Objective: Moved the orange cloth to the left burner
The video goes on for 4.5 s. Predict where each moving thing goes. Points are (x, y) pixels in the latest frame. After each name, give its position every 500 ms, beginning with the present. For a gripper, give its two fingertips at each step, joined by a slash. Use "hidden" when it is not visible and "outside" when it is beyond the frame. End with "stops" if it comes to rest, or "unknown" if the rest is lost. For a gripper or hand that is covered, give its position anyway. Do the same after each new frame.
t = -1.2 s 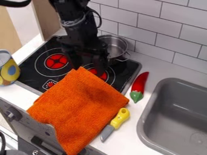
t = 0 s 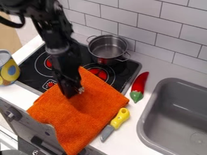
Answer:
orange cloth: (78, 106) (78, 106) (76, 94) (72, 81) (66, 71) (65, 70) (64, 69) (63, 68) stops
black robot gripper: (66, 95)/(71, 97) (72, 103)/(76, 105) (72, 91)/(76, 92) (69, 79)/(73, 80) (64, 69)/(70, 70) (61, 61)/(67, 64) (57, 53)/(65, 58) (53, 44)/(63, 52) (55, 44)/(68, 52) (57, 45)/(73, 54)

